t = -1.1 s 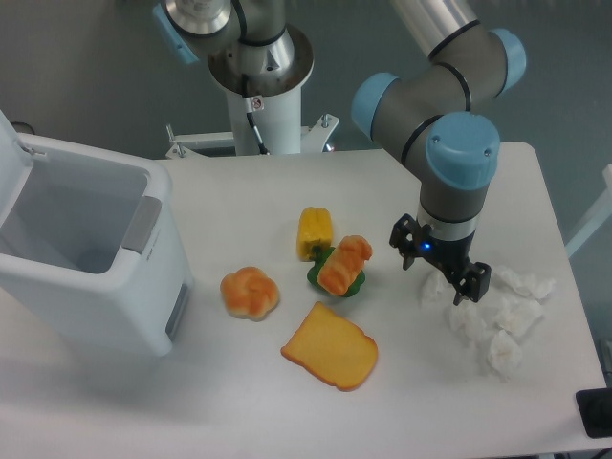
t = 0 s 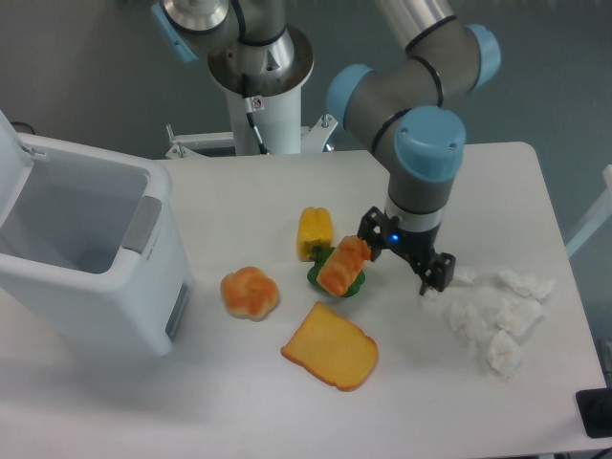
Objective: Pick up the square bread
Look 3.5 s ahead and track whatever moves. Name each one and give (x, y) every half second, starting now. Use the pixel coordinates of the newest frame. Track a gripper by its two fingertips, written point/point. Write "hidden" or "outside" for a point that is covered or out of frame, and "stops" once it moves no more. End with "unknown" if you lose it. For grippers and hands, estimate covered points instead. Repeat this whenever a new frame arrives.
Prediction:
orange twisted long bread: (344, 265) (344, 265) (344, 265) (344, 265) (343, 266) (344, 270) (358, 282) (373, 294)
gripper: (421, 287)/(377, 256) (396, 279)/(354, 248) (389, 273)/(347, 243) (379, 270)/(338, 241) (374, 268)/(334, 239) (361, 264)/(345, 253) (374, 270)/(353, 256) (391, 290)/(369, 277)

